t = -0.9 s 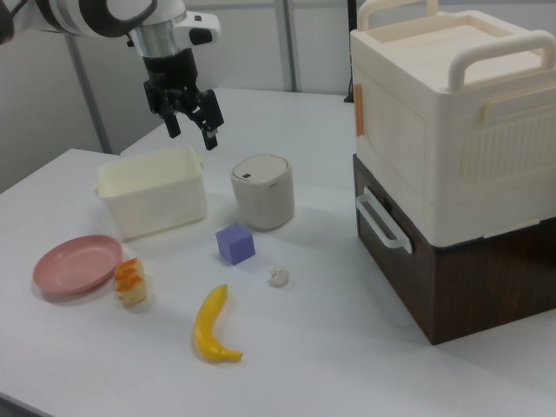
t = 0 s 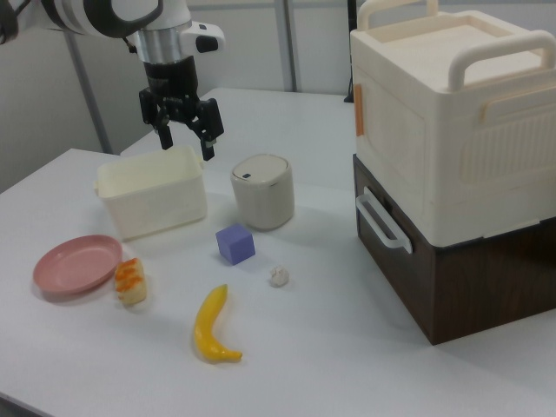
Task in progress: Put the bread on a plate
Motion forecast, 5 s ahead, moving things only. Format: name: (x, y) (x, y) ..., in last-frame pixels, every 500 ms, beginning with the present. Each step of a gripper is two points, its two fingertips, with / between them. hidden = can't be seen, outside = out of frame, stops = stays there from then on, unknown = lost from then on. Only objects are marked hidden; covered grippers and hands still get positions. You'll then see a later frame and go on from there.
toasted bread: (130, 281) (130, 281) (130, 281) (130, 281) (130, 281) (130, 281) (130, 281) (132, 281) (136, 281) (136, 274) (128, 254)
gripper: (209, 159)/(171, 149) (209, 159)/(171, 149) (209, 159)/(171, 149) (189, 175)/(152, 169) (157, 240)/(124, 248) (159, 263)/(126, 271) (157, 261)/(122, 271) (136, 270)/(100, 281) (141, 280)/(106, 290) (138, 287)/(134, 288) (130, 270)/(129, 270)

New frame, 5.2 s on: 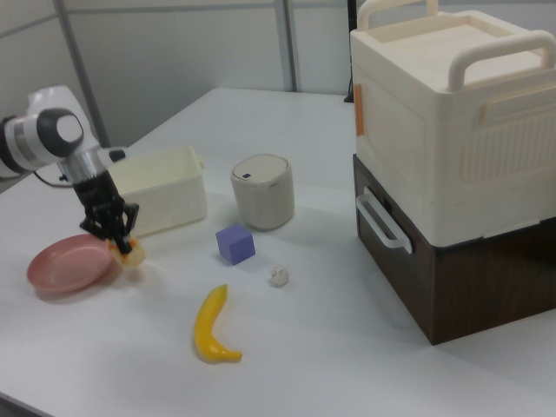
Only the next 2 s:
toasted bread: (126, 248) (103, 248) (88, 250) (86, 256) (84, 261)
gripper: (130, 251)/(128, 252) (129, 233)/(128, 233) (74, 256)/(73, 256) (100, 254)/(75, 259) (131, 205)/(95, 212)

